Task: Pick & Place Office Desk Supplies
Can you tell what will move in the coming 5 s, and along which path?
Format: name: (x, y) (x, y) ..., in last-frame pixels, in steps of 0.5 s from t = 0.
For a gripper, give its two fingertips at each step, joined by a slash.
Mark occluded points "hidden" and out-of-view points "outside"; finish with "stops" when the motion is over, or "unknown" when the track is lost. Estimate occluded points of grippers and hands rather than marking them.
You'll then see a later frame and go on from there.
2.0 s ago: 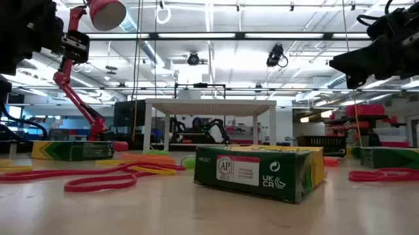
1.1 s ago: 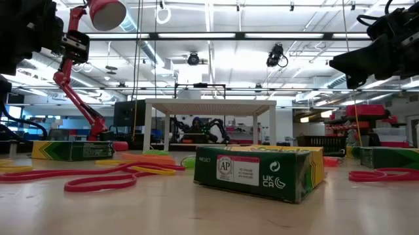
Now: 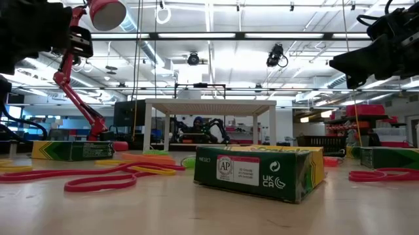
black plastic basket: (321, 146) (321, 146) (321, 146) (321, 146) (321, 146) (321, 146) (321, 146) (324, 146) (321, 141) (302, 114) (283, 88)
robot's left gripper: (72, 14)/(64, 10) (84, 12)/(78, 7) (109, 53)/(106, 49) (117, 65)/(116, 63) (116, 63)/(116, 62) (116, 63)/(116, 62) (117, 61)/(117, 61) stops
robot's right gripper: (334, 61)/(330, 64) (332, 56)/(328, 60) (333, 16)/(330, 21) (310, 63)/(310, 63) (318, 101)/(318, 101) (322, 123)/(324, 123) (323, 135)/(324, 134) (324, 142)/(324, 141) (323, 142)/(323, 140) (323, 138)/(323, 138) (298, 79)/(298, 78)

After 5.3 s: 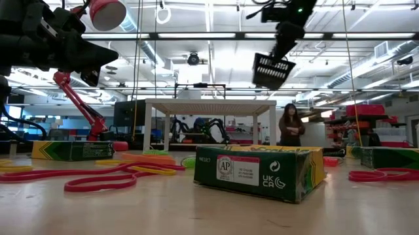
black plastic basket: (272, 72) (265, 79) (258, 85) (253, 90) stops
robot's left gripper: (118, 59)/(117, 58) (118, 59)/(117, 58) (118, 59)/(117, 58) (118, 59)/(117, 58) (118, 59)/(117, 58) (118, 58)/(117, 58) (108, 62)/(108, 62) (82, 46)/(80, 44) outside outside outside
robot's right gripper: (271, 66)/(271, 66) (255, 85)/(255, 85) (255, 85)/(255, 85) (253, 85)/(253, 85) (252, 84)/(252, 84) (258, 72)/(258, 72) (261, 56)/(261, 56) (256, 58)/(256, 59) (258, 61)/(258, 62) stops

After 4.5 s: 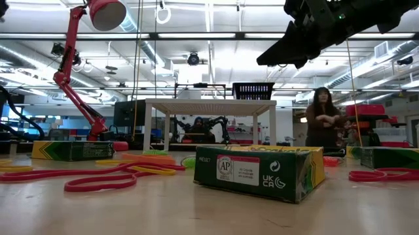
yellow plastic basket: hidden hidden hidden (172, 27) (189, 58) (202, 84) (202, 87) stops
robot's left gripper: outside outside outside (155, 36)/(155, 35) (185, 64)/(186, 63) (187, 81)/(187, 80) (187, 84)/(188, 82) (186, 85)/(188, 82) (177, 75)/(181, 70) (178, 62)/(173, 61) (187, 76)/(181, 80)

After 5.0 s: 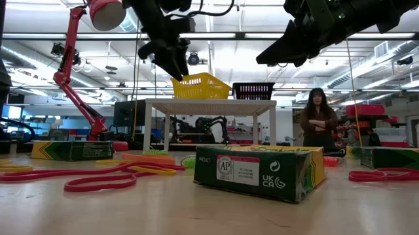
yellow plastic basket: (201, 87) (201, 87) (200, 87) (201, 87) (205, 89) (209, 90) stops
robot's left gripper: (187, 76)/(181, 80) (186, 78)/(184, 79) (188, 76)/(188, 77) (197, 76)/(197, 77) (206, 82)/(206, 82) (204, 81)/(205, 82) (194, 45)/(195, 42) (187, 17)/(187, 17) (173, 30)/(173, 29) (173, 33)/(173, 32) (173, 35)/(173, 34)
robot's right gripper: (257, 60)/(257, 61) (257, 60)/(257, 61) (257, 60)/(257, 61) (257, 60)/(257, 60) (257, 60)/(257, 60) (257, 60)/(257, 60) (257, 60)/(257, 60) (258, 62)/(258, 62) (285, 77)/(285, 77) (324, 80)/(323, 81) outside/(415, 81)

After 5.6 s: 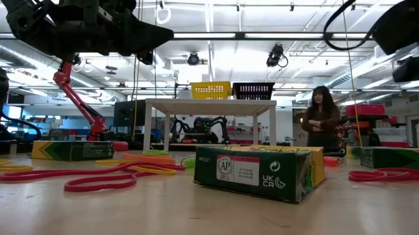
pink plastic basket: hidden hidden hidden hidden hidden (175, 116) (176, 121) (177, 130) (178, 138) stops
robot's left gripper: (173, 35)/(173, 34) (173, 36)/(173, 35) (173, 35)/(173, 35) (173, 33)/(173, 33) (176, 46)/(176, 45) (177, 55)/(177, 55) (176, 56)/(176, 56) (174, 57)/(174, 57) (178, 51)/(177, 50) (187, 85)/(185, 82) (188, 123)/(185, 124)
robot's right gripper: outside outside outside outside (323, 50)/(324, 51) (208, 94)/(209, 95) (208, 125)/(210, 127) (204, 114)/(214, 124) (254, 82)/(255, 82) (267, 91)/(267, 91) (268, 93)/(269, 93)

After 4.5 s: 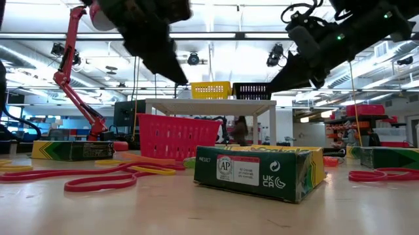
pink plastic basket: (178, 138) (178, 138) (178, 139) (172, 114) (166, 90) (160, 65) (165, 81) (169, 84) (174, 85) (170, 87) (172, 88)
robot's left gripper: (187, 85)/(185, 82) (188, 123)/(185, 124) (174, 129)/(173, 129) (150, 21)/(149, 20) (155, 36)/(155, 36) (154, 59)/(154, 59) (161, 73)/(160, 73) (167, 80)/(166, 80) (169, 77)/(169, 77) (167, 80)/(166, 80) (169, 82)/(169, 82)

